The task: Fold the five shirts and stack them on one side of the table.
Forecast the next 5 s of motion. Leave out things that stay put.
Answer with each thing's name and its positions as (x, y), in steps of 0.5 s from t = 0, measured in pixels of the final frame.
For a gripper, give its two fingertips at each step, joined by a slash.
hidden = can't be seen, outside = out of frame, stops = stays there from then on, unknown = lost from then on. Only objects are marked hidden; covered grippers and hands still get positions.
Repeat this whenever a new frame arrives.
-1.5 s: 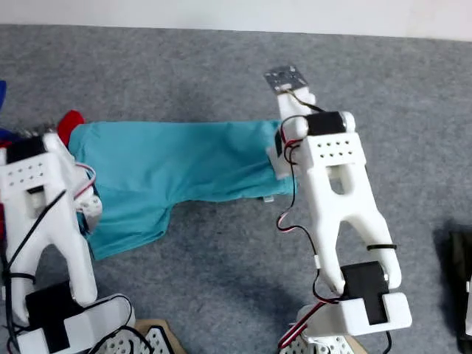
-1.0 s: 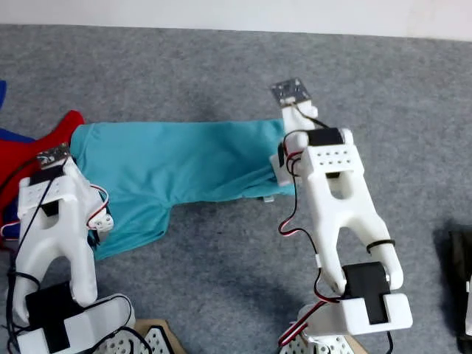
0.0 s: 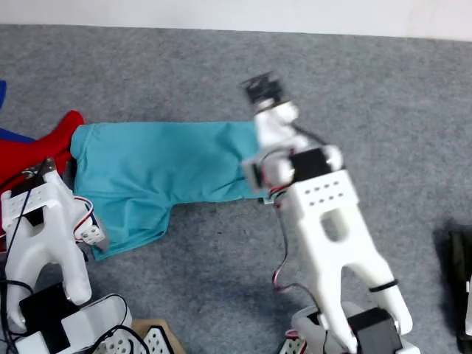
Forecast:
left gripper: (87, 259)/(105, 250) (87, 253)/(108, 242) (88, 247)/(111, 233) (88, 245)/(113, 232) (89, 246)/(115, 235) (90, 244)/(109, 236) (92, 237)/(99, 234) (93, 232)/(98, 230) (91, 231)/(97, 229) (93, 228)/(99, 226) (96, 227)/(108, 223)
right gripper: (284, 181)/(264, 186) (243, 197)/(226, 205) (203, 213)/(188, 223) (186, 217)/(173, 229) (185, 214)/(173, 225) stops

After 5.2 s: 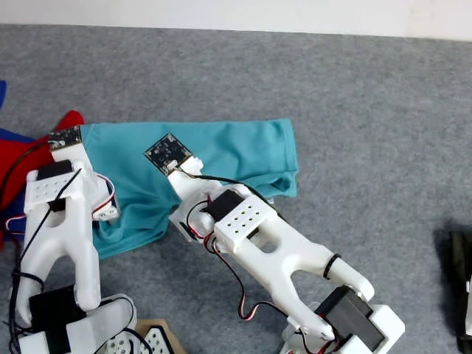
left gripper: (97, 226)/(113, 222) (92, 207)/(102, 204) (88, 189)/(94, 186) (91, 174)/(96, 171) (91, 169)/(97, 167) (91, 169)/(97, 167) (91, 169)/(97, 167) (93, 176)/(99, 173) (94, 180)/(100, 178) stops
right gripper: (184, 212)/(174, 223) (186, 214)/(175, 225) (187, 215)/(176, 226) (181, 216)/(171, 228) (158, 222)/(147, 235) (150, 224)/(139, 238) (151, 198)/(143, 207) (160, 175)/(152, 183) (162, 174)/(153, 184) (155, 197)/(144, 211) (151, 208)/(143, 218)

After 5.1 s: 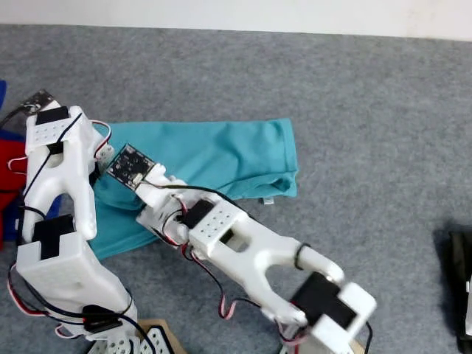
left gripper: (93, 180)/(99, 178) (93, 180)/(99, 178) (95, 180)/(101, 178) (95, 181)/(110, 170) (89, 179)/(115, 159) (84, 177)/(102, 164) (97, 202)/(106, 197) (105, 190)/(114, 186) (104, 168)/(112, 165) (101, 147)/(108, 144) (93, 190)/(102, 187)
right gripper: (150, 210)/(144, 218) (158, 196)/(152, 202) (166, 174)/(161, 179) (173, 165)/(167, 171) (175, 179)/(167, 188) (185, 173)/(173, 184) (206, 178)/(196, 186) (209, 180)/(201, 187) stops

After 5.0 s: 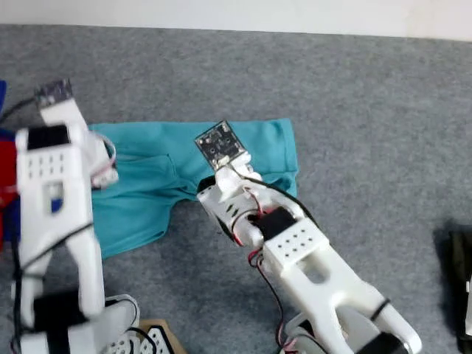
teal shirt: (171, 173) (171, 173) (171, 173) (171, 173) (171, 173) (171, 172) (174, 168) (177, 164) (180, 160) (183, 156) (183, 156)
left gripper: (93, 190)/(102, 187) (94, 265)/(105, 257) (89, 263)/(107, 257) (84, 257)/(103, 252) (89, 256)/(98, 252) (95, 253)/(101, 250) (96, 229)/(102, 226) (95, 205)/(101, 201) (94, 182)/(99, 179) (93, 159)/(98, 156) (81, 152)/(94, 144)

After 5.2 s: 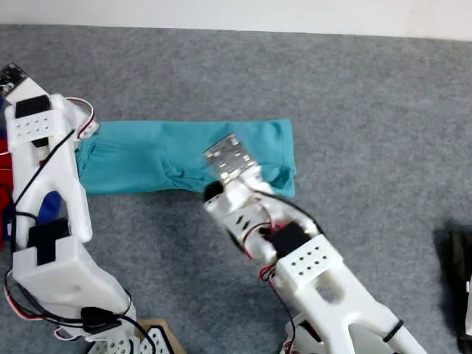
teal shirt: (184, 156) (184, 156) (184, 156) (184, 156) (183, 157) (201, 158) (249, 160) (266, 159) (228, 157) (221, 156) (212, 161)
left gripper: (77, 150)/(93, 139) (105, 173)/(129, 160) (111, 184)/(133, 170) (112, 182)/(134, 170) (112, 182)/(134, 169) (113, 182)/(135, 169) (114, 180)/(138, 166) (103, 178)/(122, 163) (94, 178)/(114, 162) stops
right gripper: (217, 186)/(208, 193) (276, 166)/(251, 170) (284, 163)/(257, 165) (299, 158)/(275, 157) (283, 169)/(268, 170) (297, 167)/(290, 167) (353, 161)/(347, 160) (358, 134)/(353, 133) (223, 144)/(218, 148) (181, 155)/(176, 159) (176, 153)/(163, 165)

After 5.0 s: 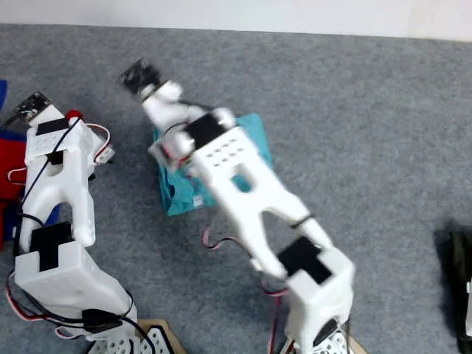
teal shirt: (212, 161) (212, 161) (212, 161) (212, 161) (212, 162) (212, 163) (212, 163) (214, 162) (223, 156) (232, 150) (353, 128)
right gripper: (176, 153)/(163, 165) (212, 176)/(198, 187) (191, 199)/(178, 211) (182, 206)/(169, 219) (186, 206)/(174, 219) (203, 197)/(190, 209) (262, 154)/(242, 163) (265, 156)/(243, 162) (268, 145)/(254, 149) (271, 134)/(265, 136) (391, 115)/(385, 113)

